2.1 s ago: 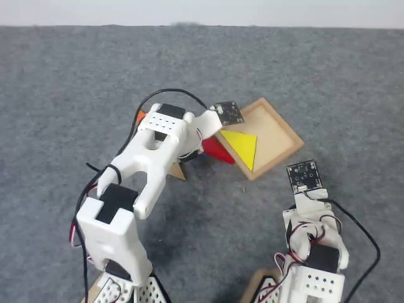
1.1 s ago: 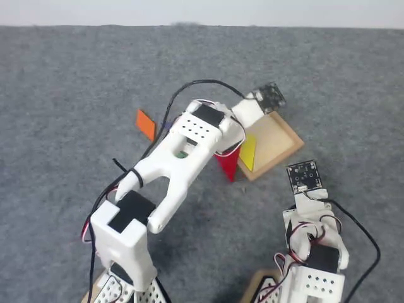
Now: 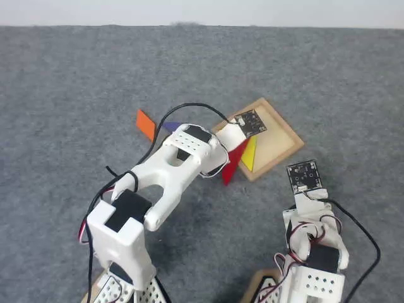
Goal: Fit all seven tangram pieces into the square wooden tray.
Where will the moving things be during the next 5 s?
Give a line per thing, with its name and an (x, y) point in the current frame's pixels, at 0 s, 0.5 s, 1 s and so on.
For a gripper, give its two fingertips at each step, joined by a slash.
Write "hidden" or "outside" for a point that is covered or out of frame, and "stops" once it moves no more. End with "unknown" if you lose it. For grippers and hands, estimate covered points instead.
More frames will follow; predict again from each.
red large triangle: (232, 159) (243, 169) (250, 177) (251, 181) (252, 187) (252, 188) (259, 183) (263, 181) (258, 170) (248, 159) (242, 158)
left gripper: (218, 148)/(227, 158) (229, 155)/(237, 165) (238, 165)/(244, 177) (238, 171)/(244, 184) (236, 173)/(243, 185) (237, 181)/(243, 193) (245, 172)/(252, 183) (249, 170)/(255, 182) (249, 162)/(255, 173) (244, 145)/(252, 156) (238, 143)/(246, 154)
right gripper: (299, 215)/(307, 213) (299, 215)/(307, 213) (299, 215)/(307, 213) (306, 215)/(314, 215) (320, 217)/(327, 218) (327, 220)/(335, 221) stops

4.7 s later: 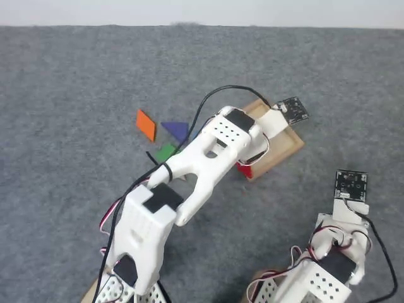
red large triangle: (244, 158) (241, 158) (246, 151) (262, 153) (263, 153) (263, 153) (258, 154) (253, 155) (244, 153) (230, 147) (216, 141)
square wooden tray: (258, 138) (258, 138) (258, 138) (258, 138) (258, 138) (258, 138) (251, 140) (245, 141) (235, 140) (218, 136) (202, 132)
yellow large triangle: hidden (243, 145) (243, 145) (243, 145) (241, 146) (239, 146) (235, 149) (230, 152) (227, 153) hidden hidden
purple medium triangle: (179, 130) (179, 130) (179, 130) (179, 130) (179, 130) (179, 130) (179, 130) (179, 130) (175, 128) (166, 124) (157, 119)
blue small triangle: (199, 145) hidden (199, 145) (199, 145) (199, 145) (199, 145) (199, 148) (199, 151) (196, 155) (191, 158) (186, 161)
left gripper: (243, 142)/(251, 153) (235, 143)/(243, 154) (238, 139)/(246, 149) (256, 140)/(263, 151) (259, 140)/(267, 152) (247, 122)/(258, 133) (232, 124)/(243, 134) (216, 125)/(227, 136) (204, 128)/(216, 138) (200, 133)/(211, 143) (195, 137)/(206, 148)

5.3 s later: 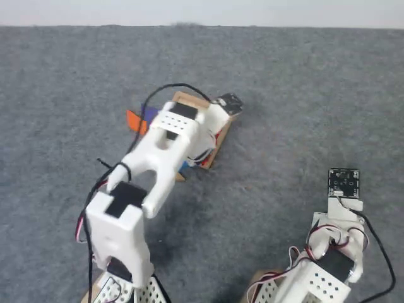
red large triangle: (208, 137) (209, 136) (210, 135) (210, 134) (207, 134) (201, 131) (201, 131) (201, 131) (201, 131) (203, 134) (208, 142)
square wooden tray: (193, 129) (193, 128) (193, 127) (192, 126) (191, 126) (185, 123) (185, 123) (185, 123) (185, 124) (189, 126) (198, 130)
yellow large triangle: hidden hidden hidden (184, 140) (183, 140) (175, 136) (175, 136) (176, 136) (176, 136) (178, 137) (183, 139)
left gripper: (192, 140)/(203, 151) (203, 134)/(214, 145) (215, 128)/(225, 138) (223, 125)/(233, 135) (220, 133)/(230, 144) (211, 131)/(222, 143) (203, 125)/(215, 136) (194, 116)/(206, 126) (185, 108)/(197, 116) (188, 106)/(200, 115) (209, 117)/(220, 127)

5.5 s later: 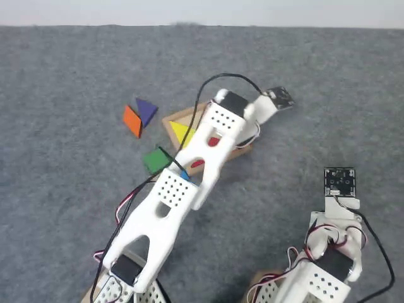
red large triangle: (214, 150) (211, 161) (208, 173) (206, 180) stops
square wooden tray: (206, 134) (209, 147) (212, 159) (214, 166) stops
yellow large triangle: (187, 140) (191, 146) (194, 152) (197, 156) stops
orange parallelogram: (132, 121) (132, 121) (132, 121) (132, 121) (132, 121) (132, 121) (126, 119) (121, 117) (148, 127) (184, 141) (219, 154)
purple medium triangle: (146, 110) (146, 110) (146, 110) (146, 110) (146, 110) (146, 110) (141, 108) (135, 106) stops
blue small triangle: (182, 175) hidden hidden hidden hidden (169, 169) stops
left gripper: (230, 128)/(239, 139) (228, 133)/(238, 144) (227, 139)/(237, 150) (209, 139)/(221, 148) (166, 131)/(182, 135) (124, 123)/(143, 122) (120, 120)/(137, 118) (116, 116)/(131, 114) (143, 123)/(157, 123) (178, 133)/(190, 136) (212, 142)/(224, 148)

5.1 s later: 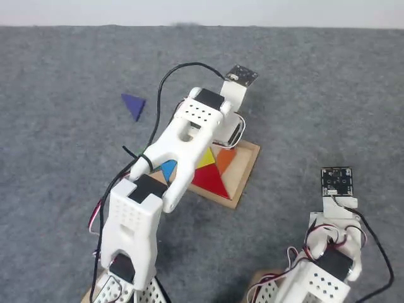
red large triangle: (207, 179) (207, 179) (207, 179) (207, 179) (207, 176) (207, 171) (206, 167) stops
square wooden tray: (215, 165) (215, 165) (215, 165) (215, 165) (214, 161) (211, 156) (209, 151) stops
yellow large triangle: (198, 156) (198, 156) (198, 156) (198, 156) (196, 154) (193, 151) (191, 148) stops
orange parallelogram: (226, 157) (223, 158) (221, 159) (221, 159) (219, 154) (216, 144) (213, 137) hidden (211, 133) (207, 132) (202, 132)
left gripper: (219, 144)/(231, 150) (218, 145)/(230, 152) (218, 146)/(229, 154) (218, 148)/(229, 156) (216, 145)/(226, 153) (211, 138)/(222, 147) (211, 135)/(222, 143) (216, 137)/(227, 147) (202, 127)/(213, 136) (213, 128)/(224, 137) (204, 125)/(215, 133)

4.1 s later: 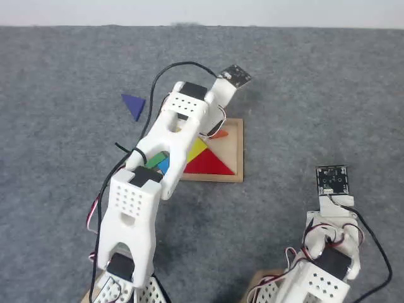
orange parallelogram: (211, 133) (206, 132) (201, 132) stops
left gripper: (199, 124)/(210, 133) (217, 129)/(227, 138) (201, 124)/(212, 132) (198, 114)/(210, 122) (124, 117)/(138, 117) (126, 145)/(141, 148) (132, 162)/(148, 168) (141, 166)/(159, 174) (145, 171)/(164, 181) (147, 173)/(166, 184) (149, 176)/(168, 187)

